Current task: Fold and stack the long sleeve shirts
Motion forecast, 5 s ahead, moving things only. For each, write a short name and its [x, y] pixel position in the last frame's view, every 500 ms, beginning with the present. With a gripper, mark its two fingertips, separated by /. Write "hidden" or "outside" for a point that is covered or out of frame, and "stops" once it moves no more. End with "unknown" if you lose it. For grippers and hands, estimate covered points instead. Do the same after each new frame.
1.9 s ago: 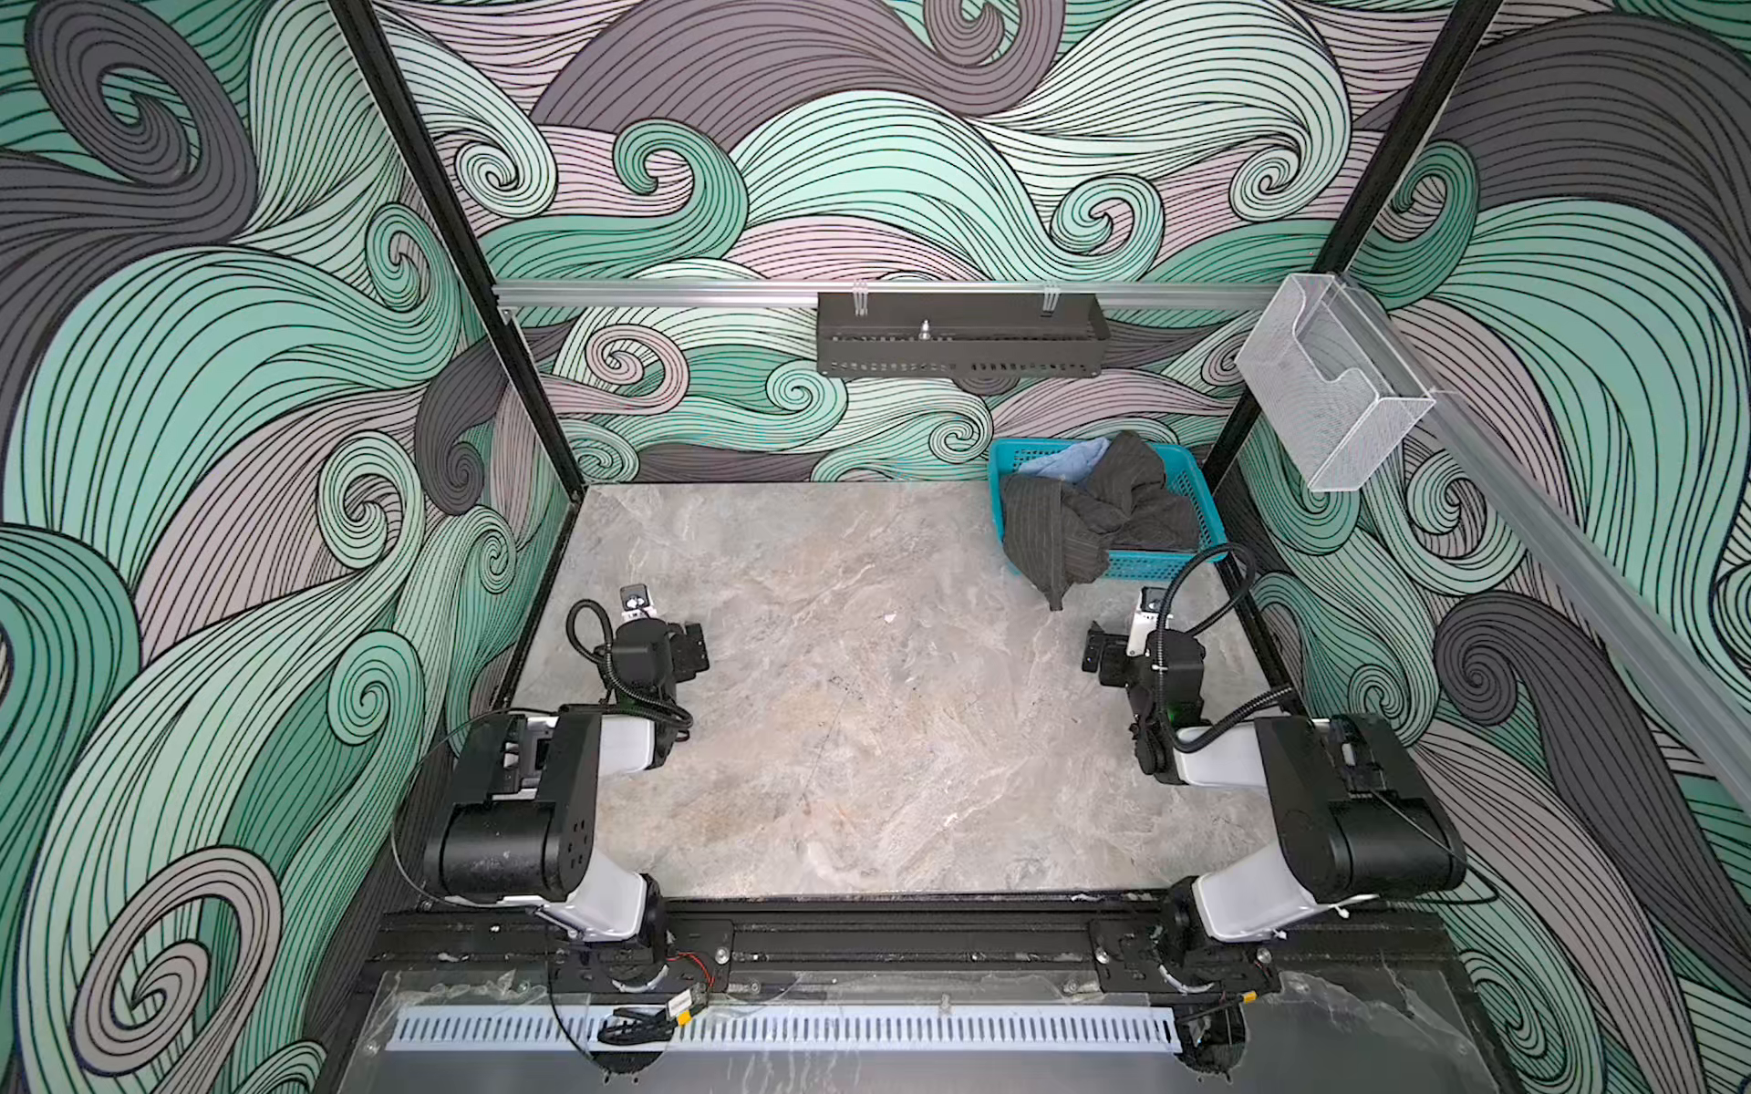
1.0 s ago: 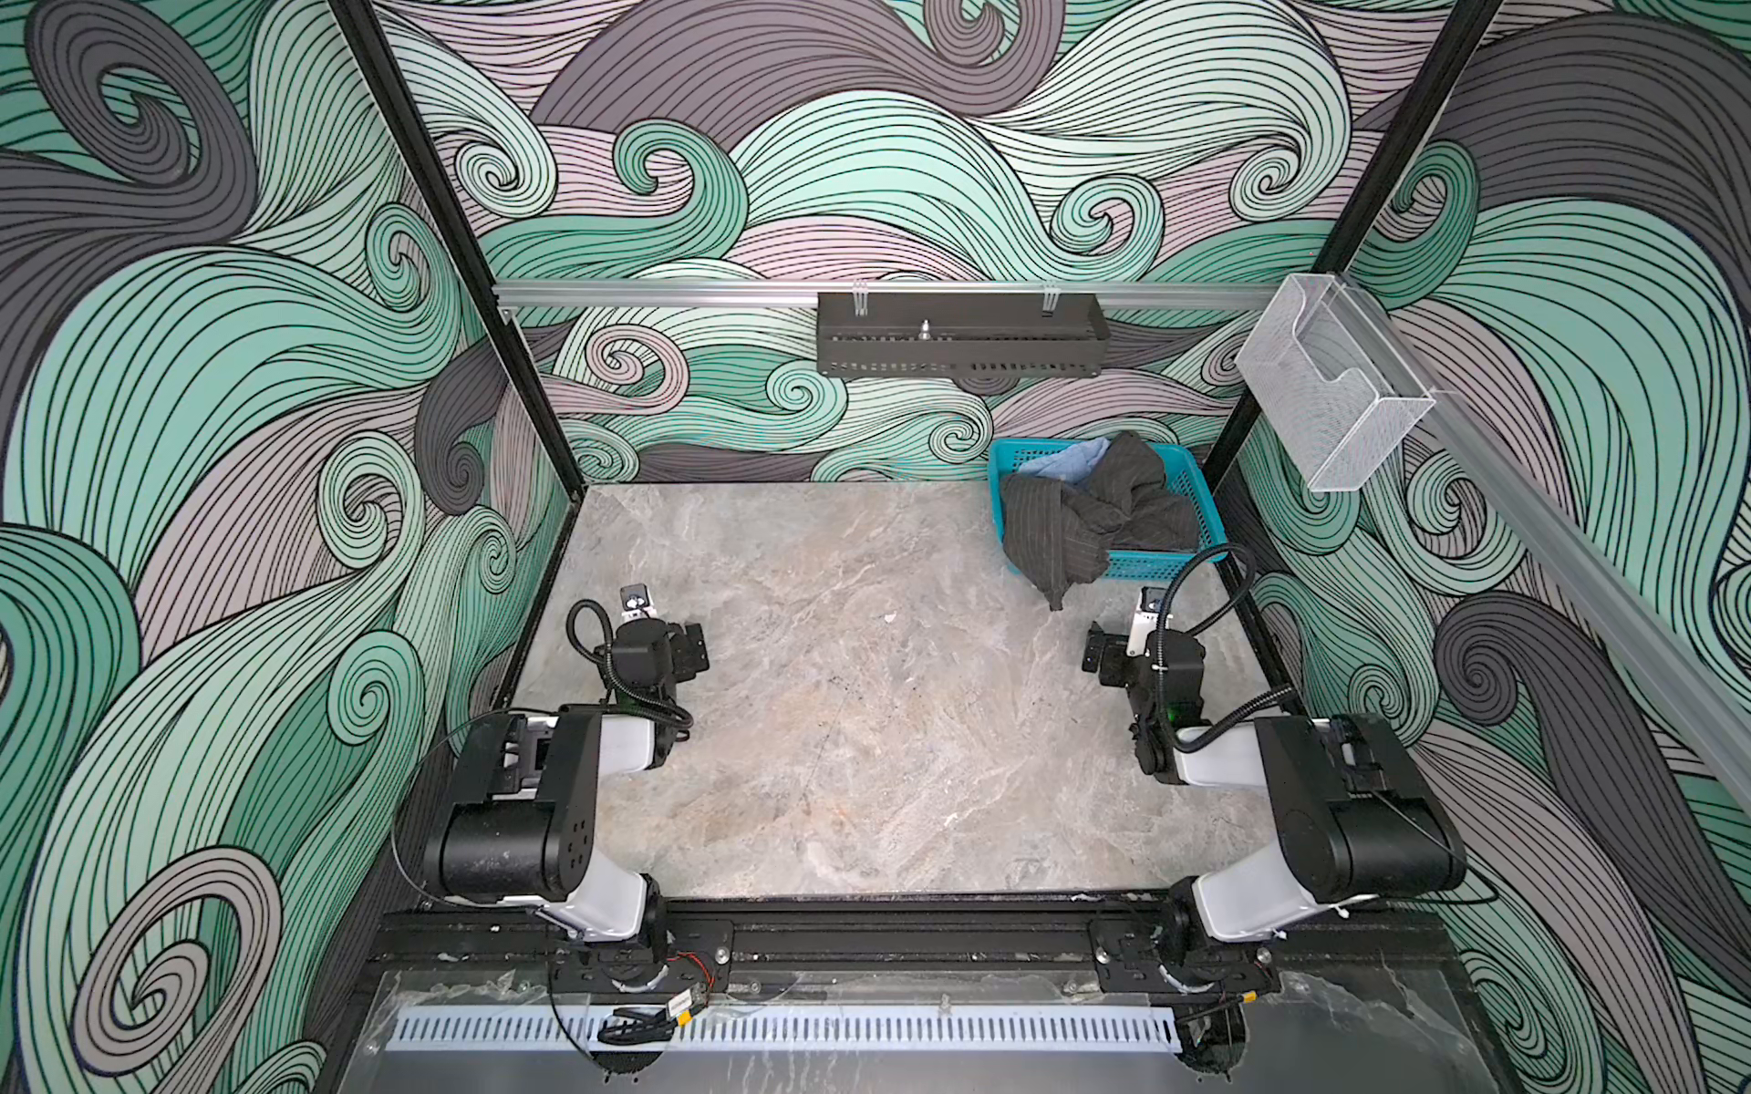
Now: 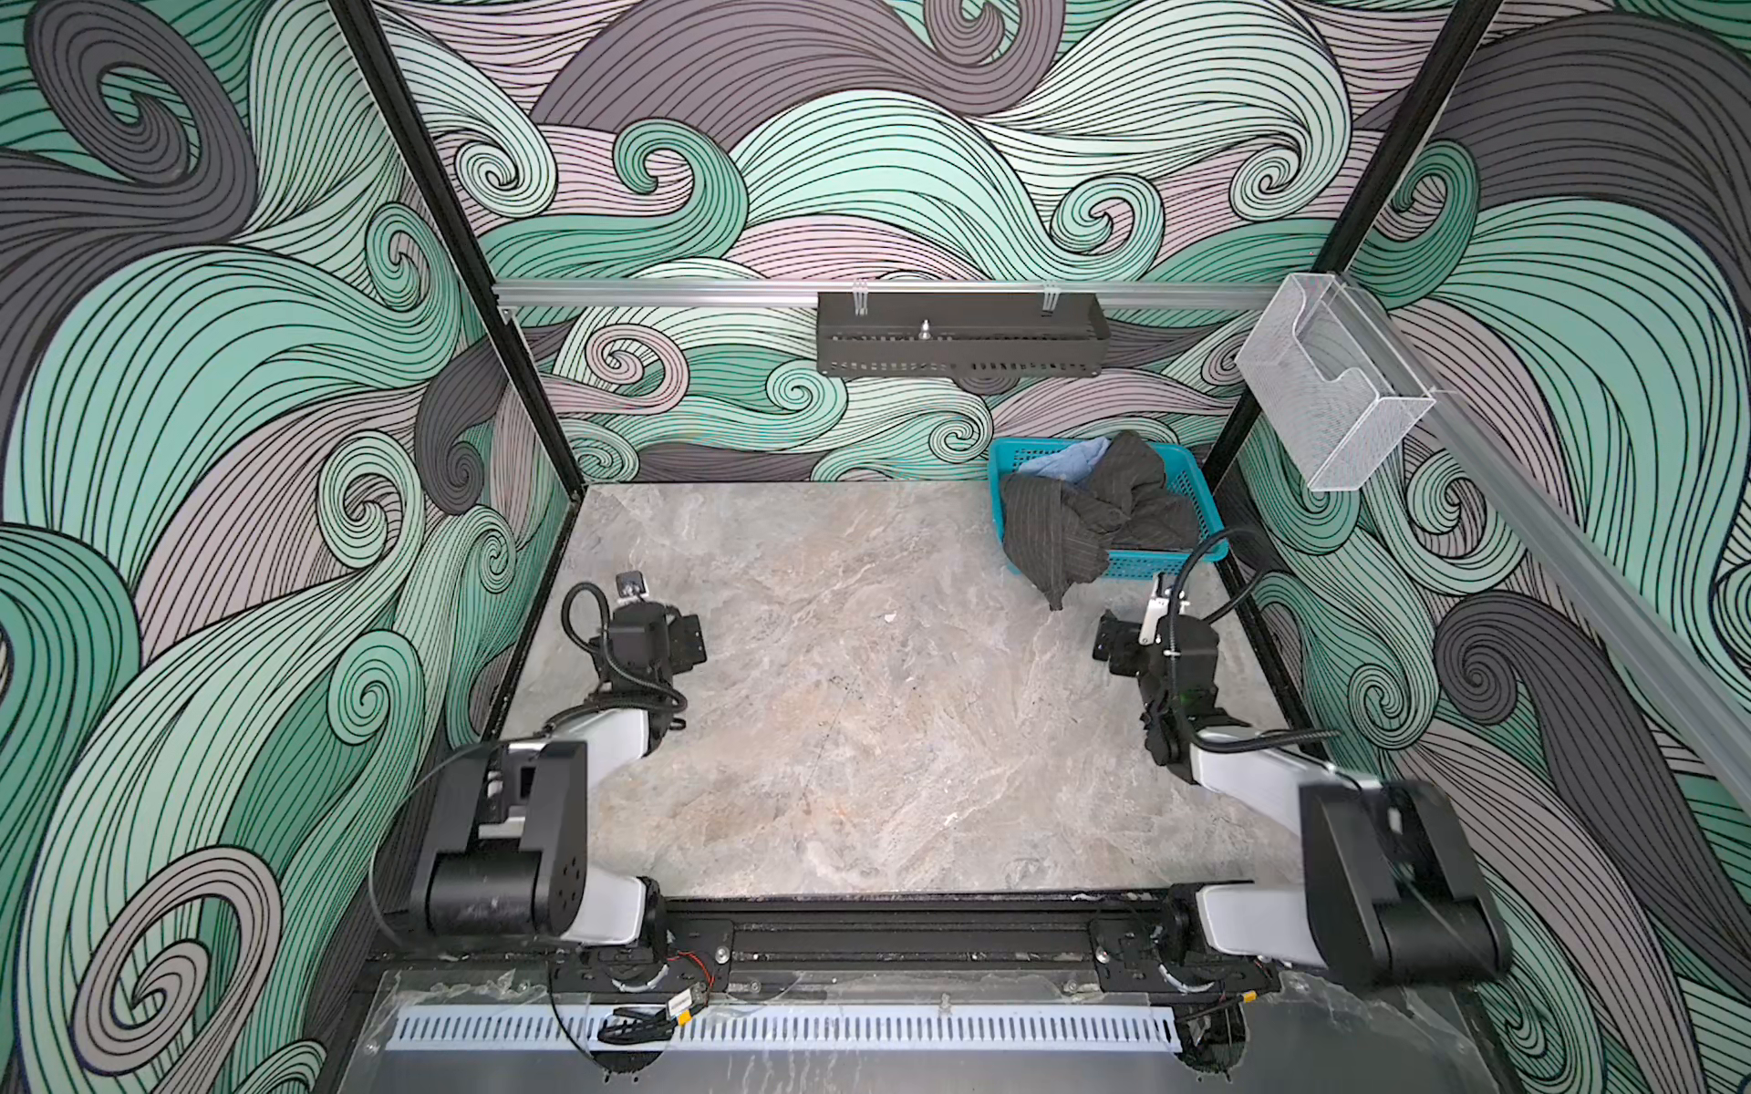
dark pinstriped long sleeve shirt: [1094, 511] [1094, 511] [1085, 505] [1075, 498] [1040, 514] [903, 624] [846, 689] [832, 711] stops
robot's left gripper: [617, 634]/[681, 618] [645, 529]/[711, 511] [721, 583]/[785, 574] [728, 586]/[791, 577] [719, 570]/[784, 562] [688, 566]/[759, 559] [689, 590]/[760, 585] [803, 718]/[870, 728] [838, 705]/[897, 721] [851, 690]/[852, 690] [809, 644]/[810, 644]
robot's right gripper: [1108, 612]/[1176, 621] [1141, 472]/[1208, 505] [1104, 497]/[1159, 532] [1108, 513]/[1109, 513] [1103, 336]/[1105, 336] [936, 422]/[942, 419] [916, 656]/[961, 630] [980, 651]/[1031, 651] [975, 645]/[1024, 648] [974, 645]/[1023, 649] [922, 613]/[966, 619]

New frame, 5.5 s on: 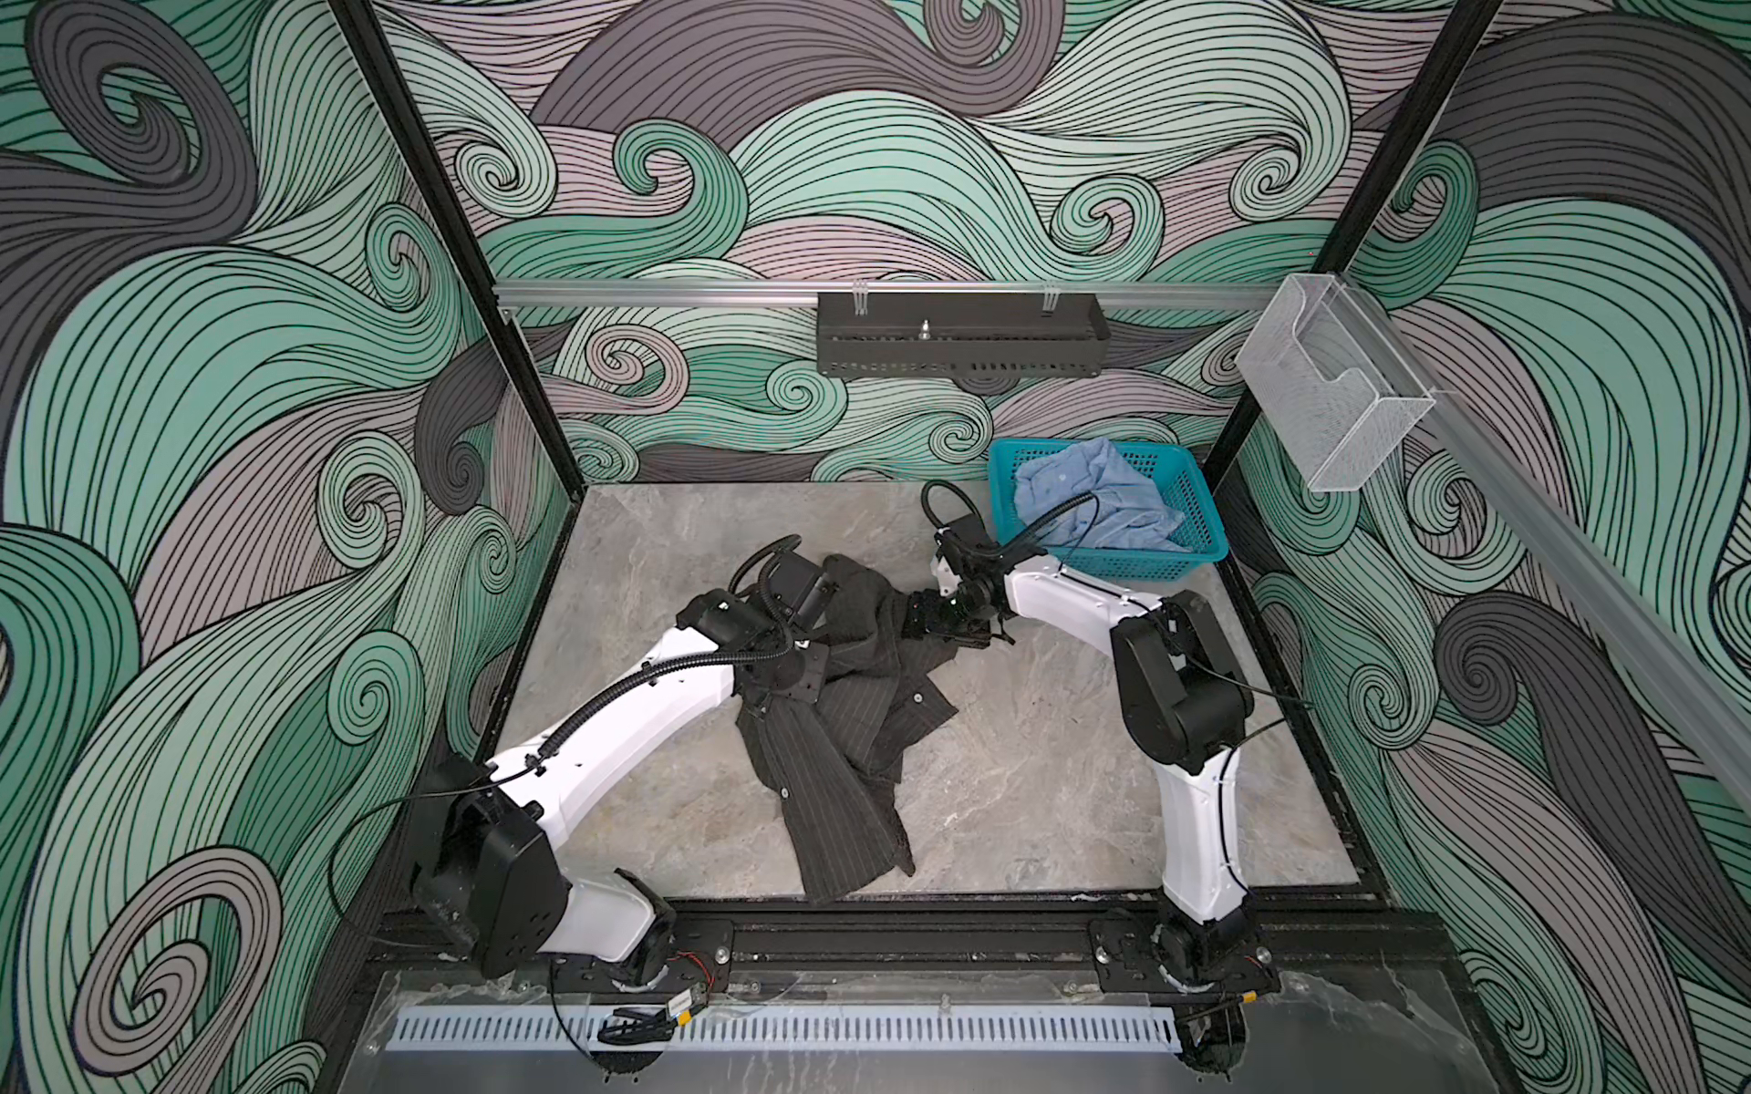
dark pinstriped long sleeve shirt: [845, 703] [840, 688] [865, 686] [893, 676] [911, 692] [929, 710] [941, 722] [941, 722] [941, 722] [935, 713] [918, 714]
robot's left gripper: [797, 676]/[798, 676] [739, 621]/[739, 621] [732, 598]/[733, 598] [765, 573]/[766, 573] [672, 489]/[673, 489] [787, 608]/[794, 610] [738, 591]/[789, 605] [807, 750]/[862, 757] [825, 808]/[878, 818] [845, 688]/[846, 688] [797, 485]/[797, 485]
robot's right gripper: [904, 633]/[946, 640] [972, 637]/[973, 637] [1095, 668]/[1096, 668] [1143, 661]/[1144, 661] [1102, 630]/[1103, 630] [1127, 705]/[1128, 705] [1121, 700]/[1163, 708] [1028, 678]/[1077, 684] [1038, 686]/[1088, 693] [1047, 693]/[1098, 701] [1063, 680]/[1119, 692]

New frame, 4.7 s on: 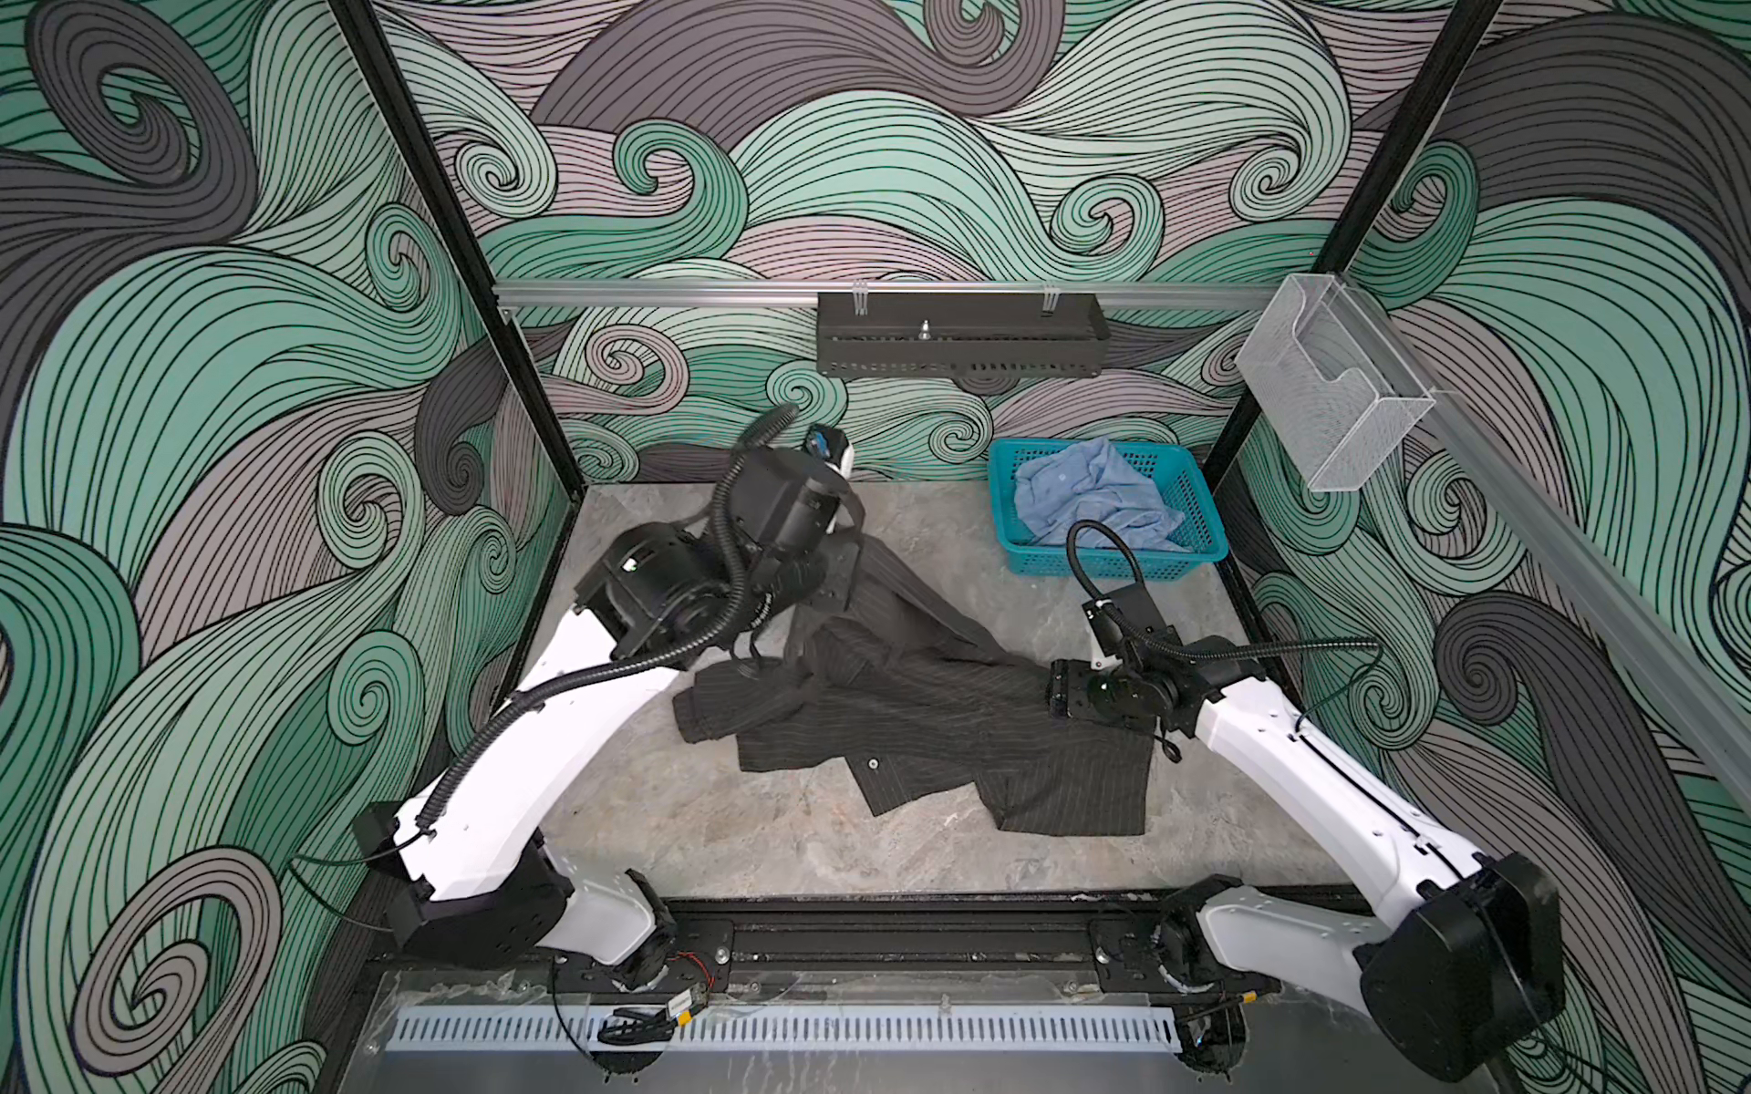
dark pinstriped long sleeve shirt: [930, 706] [907, 721] [883, 737] [864, 749] [859, 749] [854, 749] [903, 747] [935, 702] [966, 700] stops
robot's left gripper: [836, 543]/[836, 544] [713, 525]/[714, 526] [670, 457]/[671, 457] [600, 636]/[600, 636] [520, 663]/[521, 663] [507, 657]/[508, 656] [607, 599]/[608, 599] [834, 364]/[835, 364] [874, 446]/[929, 462] [758, 611]/[823, 629] [768, 711]/[813, 725]
robot's right gripper: [1049, 696]/[1104, 705] [1052, 671]/[1107, 683] [994, 696]/[1037, 675] [936, 757]/[964, 723] [889, 766]/[908, 731] [915, 736]/[916, 735] [1048, 709]/[1049, 709] [1147, 653]/[1148, 653] [1140, 657]/[1141, 657] [1128, 632]/[1129, 632] [1126, 630]/[1127, 630]

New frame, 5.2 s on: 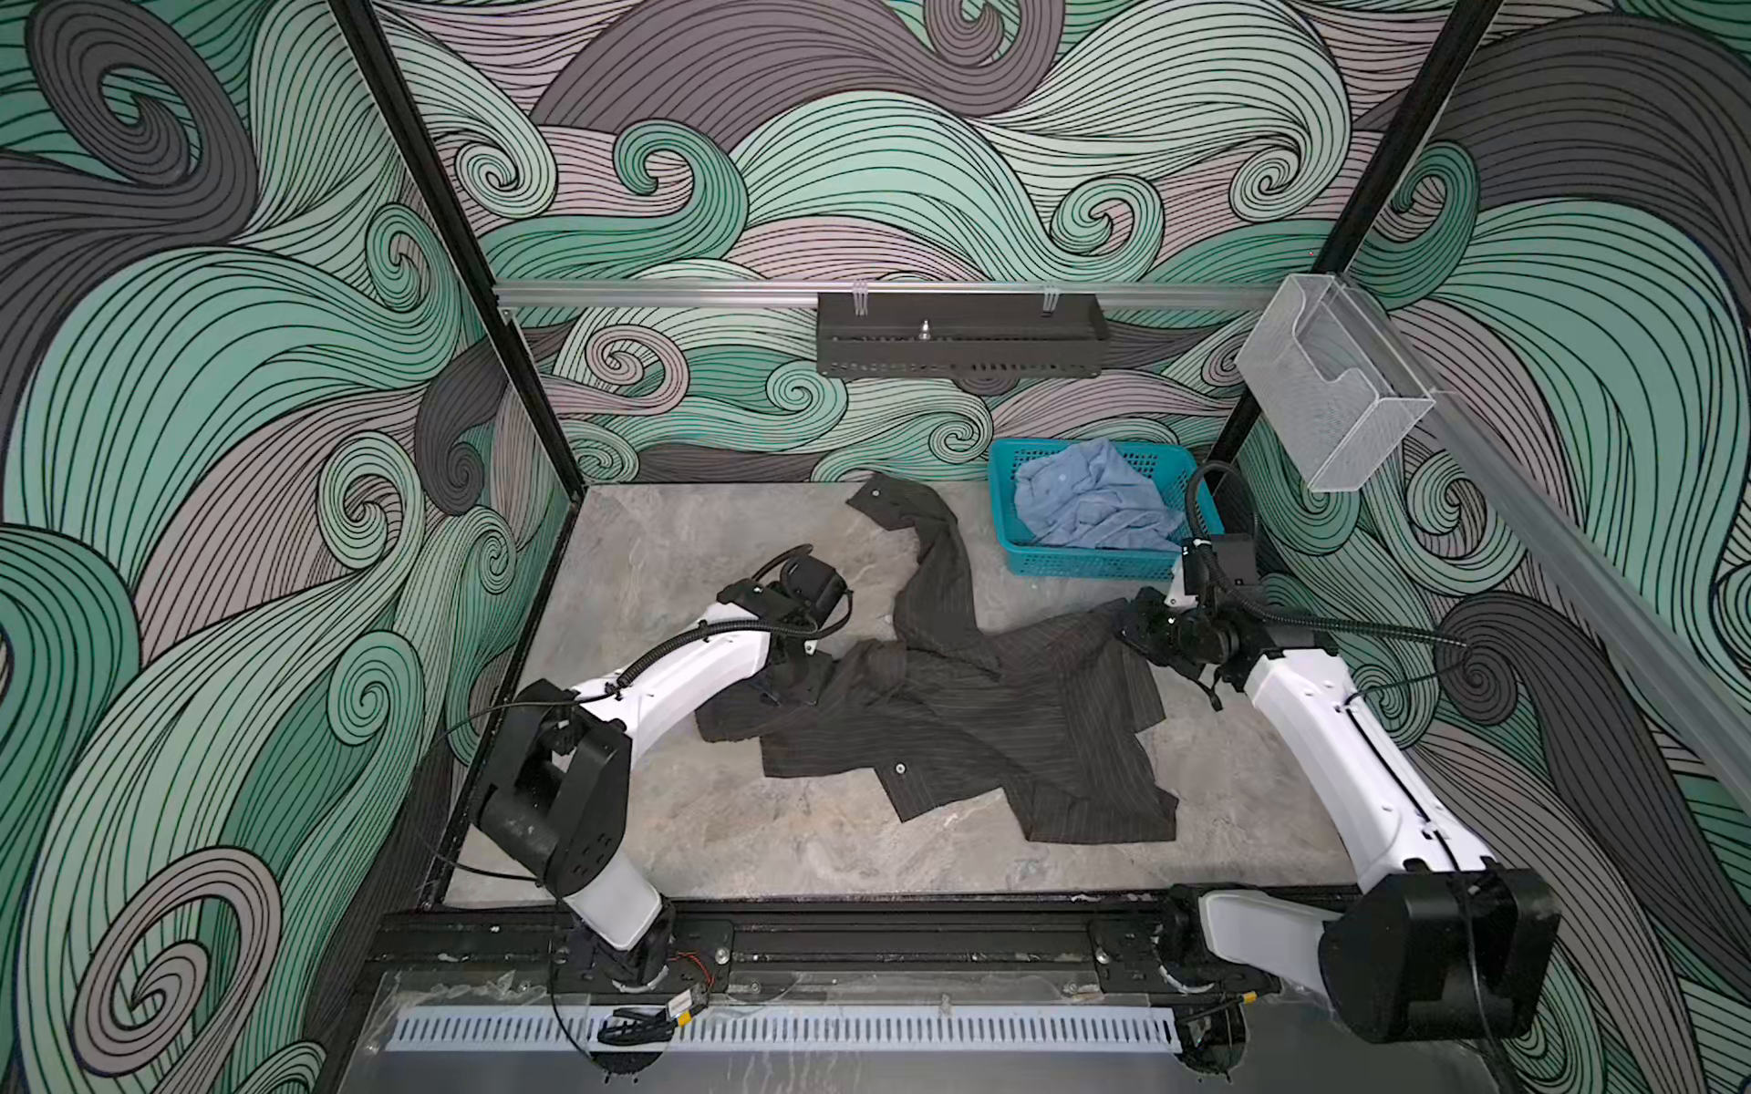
dark pinstriped long sleeve shirt: [966, 697] [966, 697] [966, 697] [938, 673] stops
robot's left gripper: [788, 686]/[796, 688] [787, 640]/[819, 652] [780, 722]/[799, 731] [798, 546]/[806, 550] [734, 623]/[771, 628] [738, 793]/[770, 769] [754, 757]/[778, 734] [767, 717]/[768, 717] [771, 677]/[772, 677] stops
robot's right gripper: [1127, 630]/[1128, 630] [1131, 632]/[1131, 632] [1129, 630]/[1130, 631] [1120, 629]/[1121, 629] [1097, 612]/[1136, 639] [1121, 646]/[1166, 677] [1132, 658]/[1179, 693] [1086, 691]/[1130, 713] [914, 796]/[954, 770] [870, 797]/[924, 775] [906, 778]/[908, 778]

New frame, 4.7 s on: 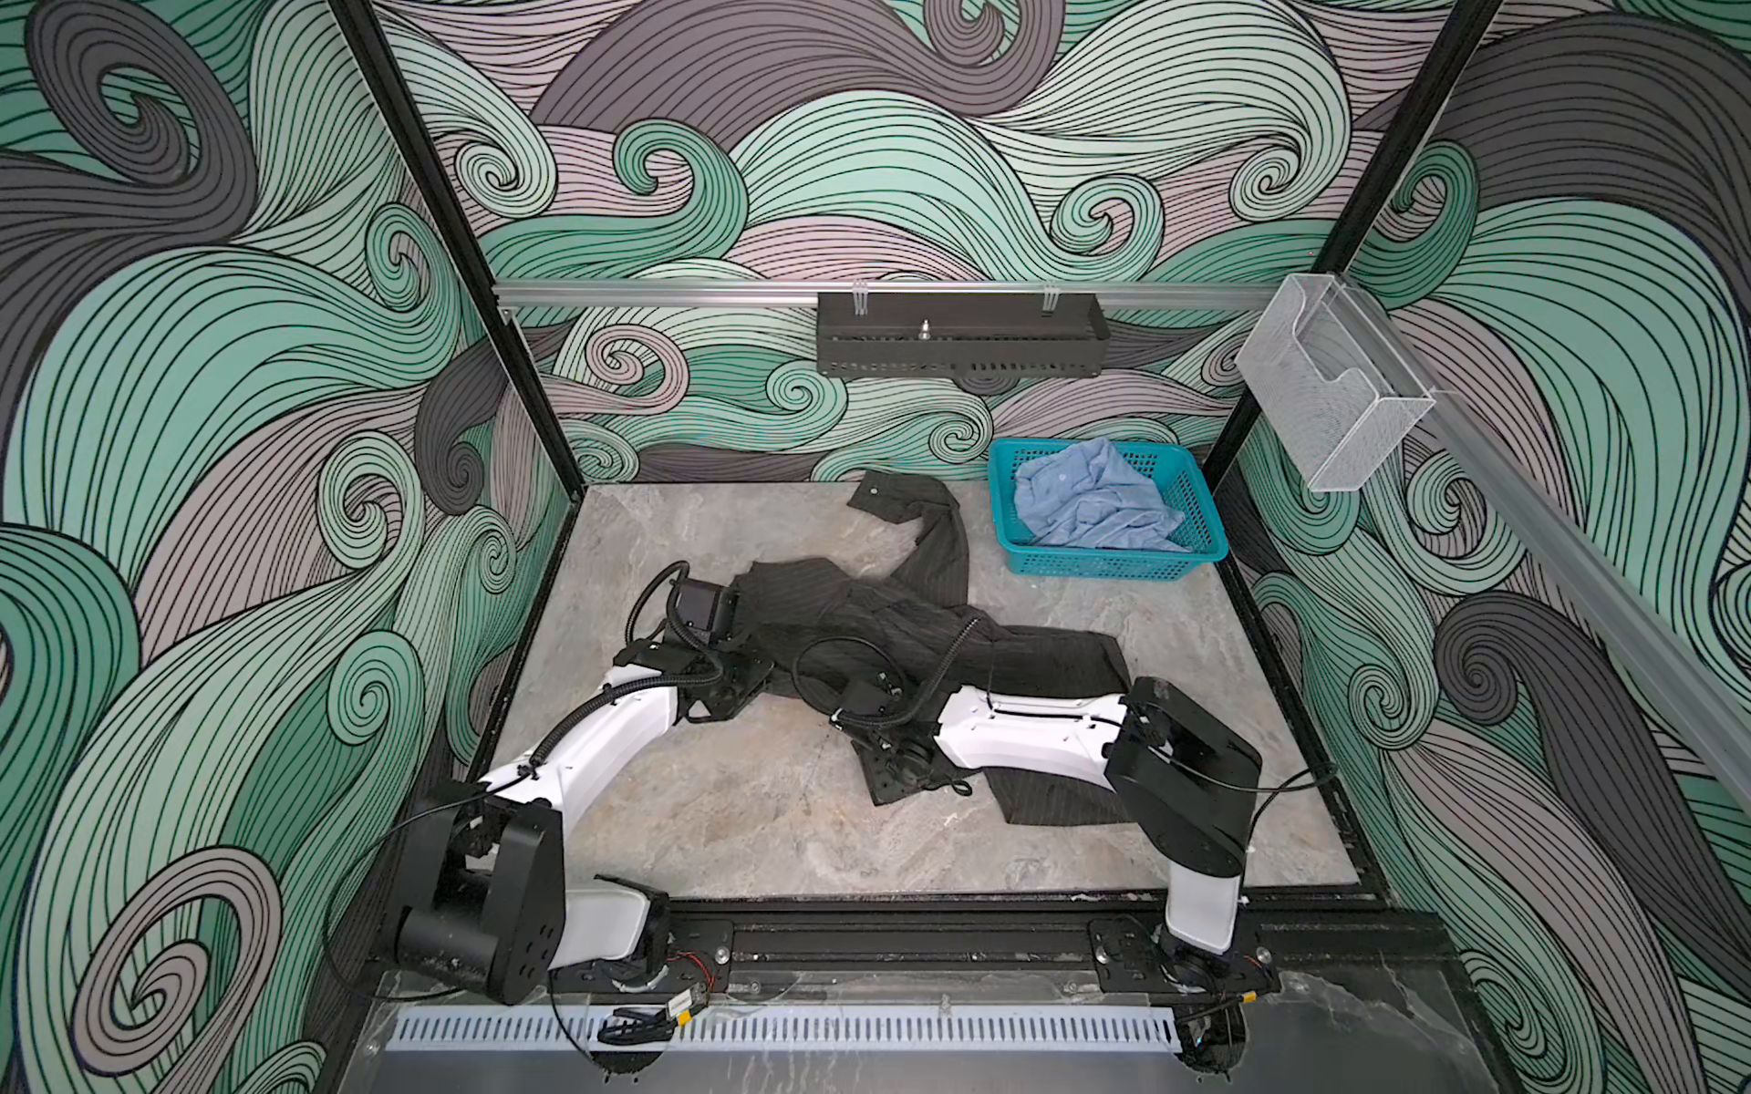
dark pinstriped long sleeve shirt: [938, 673] [930, 684] [898, 738] [892, 756] [892, 758] [892, 758] [892, 757] [892, 749] [895, 723] [873, 603] [848, 529]
robot's left gripper: [769, 675]/[769, 675] [762, 671]/[762, 671] [736, 663]/[736, 663] [729, 673]/[729, 673] [725, 678]/[725, 678] [718, 679]/[718, 679] [716, 681]/[717, 681] [680, 674]/[681, 674] [646, 649]/[646, 649] [602, 448]/[602, 448] [595, 486]/[595, 485]
robot's right gripper: [881, 783]/[924, 768] [883, 825]/[884, 824] [831, 963]/[860, 898] [1035, 846]/[1081, 864] [895, 908]/[950, 890] [998, 862]/[1048, 870] [1046, 871]/[1081, 893] [1026, 789]/[1027, 789] [1063, 714]/[1064, 715] [1066, 445]/[1067, 446] [1080, 517]/[1081, 518]

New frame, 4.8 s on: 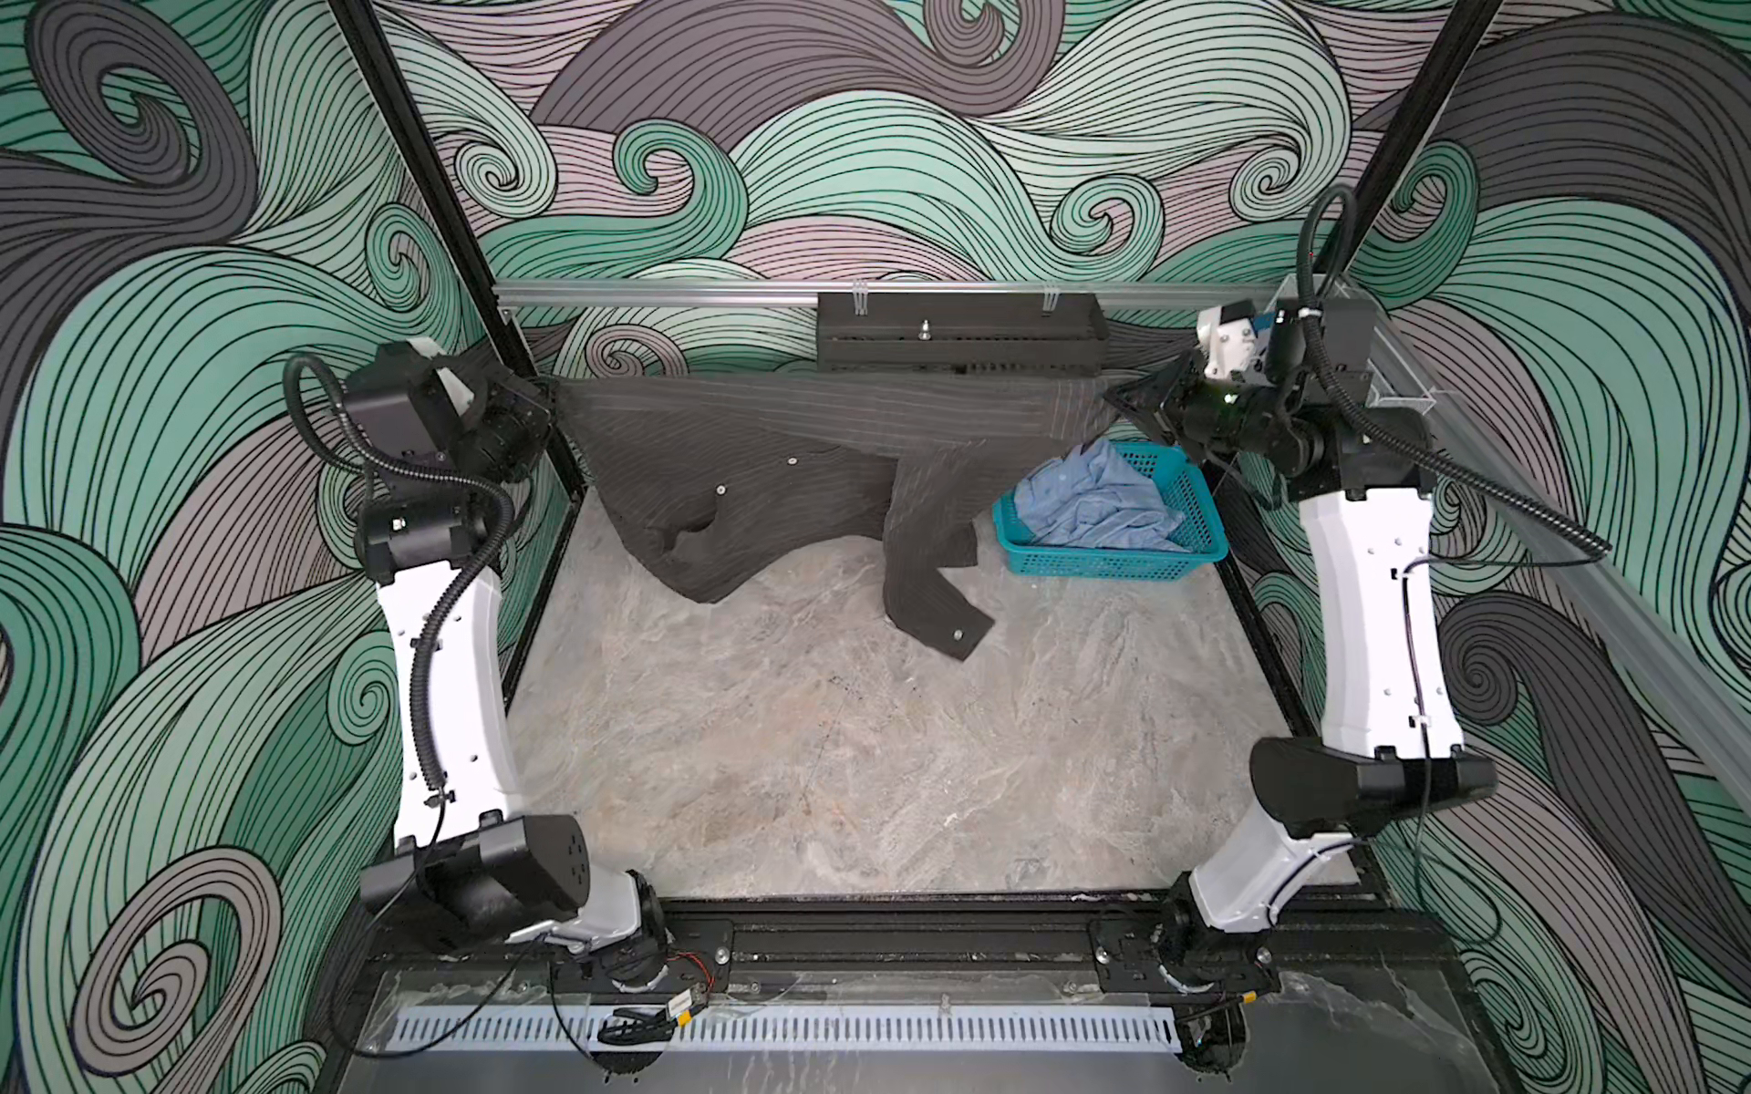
dark pinstriped long sleeve shirt: [829, 479] [878, 604] [890, 638] [881, 667] [880, 670] [884, 665] [884, 659] stops
robot's left gripper: [552, 385]/[552, 384] [646, 635]/[646, 635] [619, 575]/[620, 574] [663, 713]/[663, 712] [641, 732]/[641, 731] [641, 732]/[641, 732] [654, 649]/[654, 648] [665, 646]/[665, 646] [663, 643]/[663, 643] [662, 639]/[662, 639] [656, 616]/[656, 615]
robot's right gripper: [1108, 396]/[1109, 396] [1071, 668]/[1071, 669] [1098, 619]/[1099, 619] [1087, 733]/[1088, 734] [1107, 743]/[1108, 744] [1118, 729]/[1119, 730] [1083, 649]/[1120, 675] [975, 748]/[1035, 743] [897, 790]/[963, 784] [911, 760]/[960, 767] [954, 728]/[955, 728]

